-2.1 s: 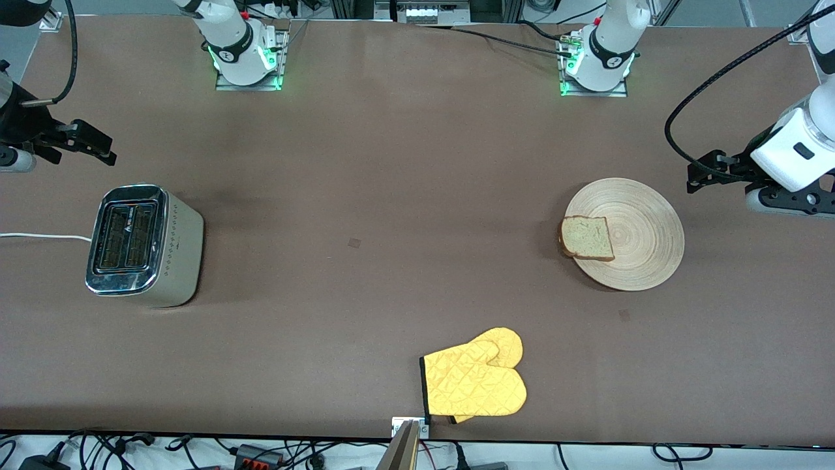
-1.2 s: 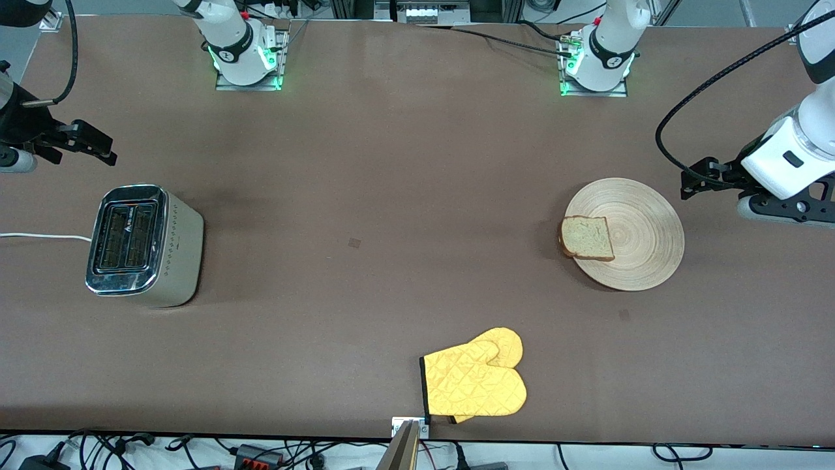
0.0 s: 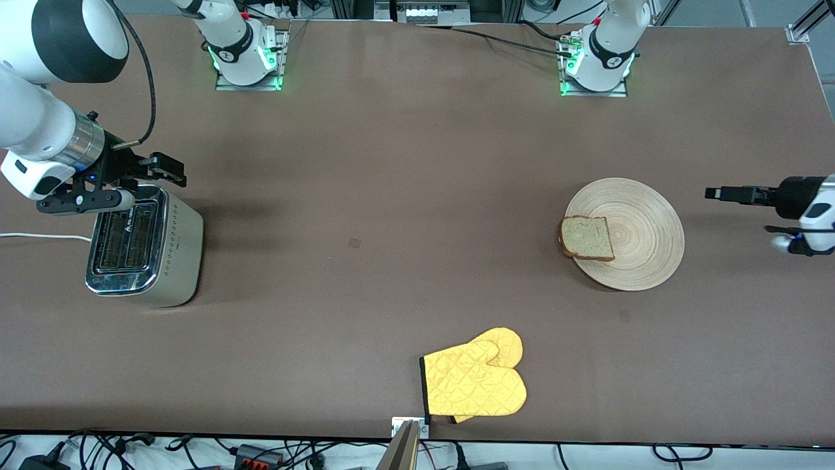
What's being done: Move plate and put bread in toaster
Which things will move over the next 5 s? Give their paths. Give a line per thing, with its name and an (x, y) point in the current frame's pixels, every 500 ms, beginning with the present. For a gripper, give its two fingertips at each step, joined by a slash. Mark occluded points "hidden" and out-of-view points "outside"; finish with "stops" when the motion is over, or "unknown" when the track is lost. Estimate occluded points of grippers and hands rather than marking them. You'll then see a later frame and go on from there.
round wooden plate: (625, 234) (625, 234) (625, 234) (619, 233) (595, 232) (571, 231) (534, 230) (488, 227) (442, 225) stops
slice of bread: (586, 238) (586, 238) (586, 238) (580, 237) (556, 234) (531, 231) (494, 228) (448, 226) (403, 223) stops
robot's left gripper: (707, 193)/(736, 195) (719, 218)/(729, 224) (684, 235)/(688, 240) (665, 233)/(667, 237) (664, 225)/(664, 226) (632, 231)/(632, 232) (547, 235)/(547, 237) (486, 231)/(487, 233) (495, 230)/(501, 238) (557, 222)/(583, 237) (606, 229)/(640, 248)
robot's right gripper: (138, 187)/(182, 183) (138, 188)/(182, 184) (137, 189)/(181, 184) (135, 189)/(179, 185) (134, 189)/(178, 185) (132, 189)/(176, 186) (134, 192)/(178, 188) (159, 200)/(202, 195) (195, 215)/(235, 208) (252, 230)/(287, 222) (294, 234)/(324, 230)

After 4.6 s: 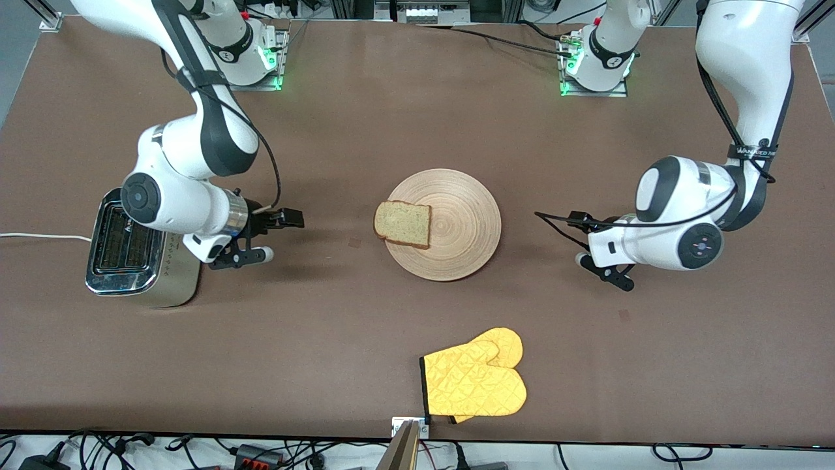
slice of bread: (403, 223) (403, 223) (403, 223) (403, 223) (403, 223) (404, 224) (406, 228) (406, 231) (365, 229) (297, 228) (228, 227)
robot's left gripper: (570, 222)/(600, 239) (614, 233)/(649, 253) (673, 256)/(724, 275) (703, 266)/(766, 284) (712, 251)/(770, 262) (698, 200)/(751, 201) (694, 188)/(747, 189) (677, 177)/(730, 178) (679, 178)/(732, 179) (680, 181)/(732, 183) (691, 175)/(743, 176)
robot's right gripper: (265, 230)/(298, 224) (308, 233)/(337, 230) (347, 229)/(373, 228) (360, 224)/(385, 225) (365, 221)/(390, 222) (373, 222)/(387, 222) (384, 227)/(387, 227) (386, 229)/(389, 229) (353, 231)/(356, 231) (286, 241)/(290, 241) (207, 222)/(211, 222)

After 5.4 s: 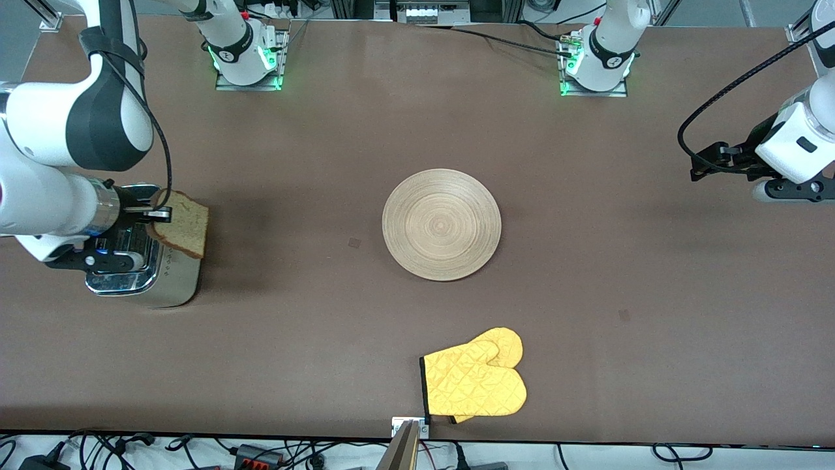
slice of bread: (180, 225) (127, 224) (106, 239) (117, 233) (121, 226) (118, 223) (116, 224) (115, 225) (114, 225) (116, 229) (123, 232)
robot's right gripper: (157, 216)/(161, 216) (101, 214)/(106, 215) (85, 232)/(90, 232) (101, 230)/(105, 230) (99, 216)/(104, 216) (96, 215)/(100, 215) (95, 219)/(100, 219) (92, 216)/(96, 216) (91, 213)/(96, 213) (94, 224)/(99, 224) (99, 225)/(104, 225)

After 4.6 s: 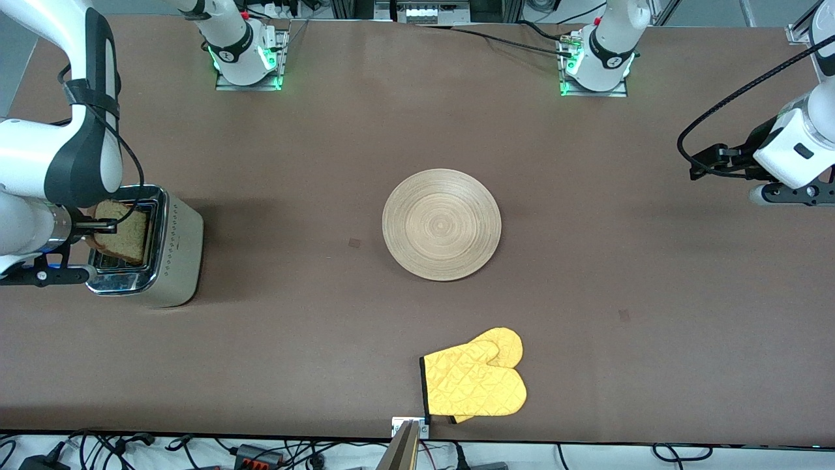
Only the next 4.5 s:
slice of bread: (117, 231) (124, 232) (131, 234) (133, 233) stops
robot's left gripper: (694, 175)/(744, 175) (696, 172)/(747, 172) (697, 169)/(748, 169) (697, 168)/(748, 168) (701, 167)/(753, 167) (708, 174)/(759, 174) (711, 177)/(762, 177) (714, 182)/(767, 183) stops
robot's right gripper: (95, 225)/(100, 225) (106, 225)/(110, 225) (106, 226)/(124, 227) (67, 230)/(119, 231) (68, 229)/(117, 231) (72, 233)/(120, 238) (43, 232)/(91, 236) (40, 221)/(89, 224) (61, 181)/(107, 183) (52, 165)/(100, 167)

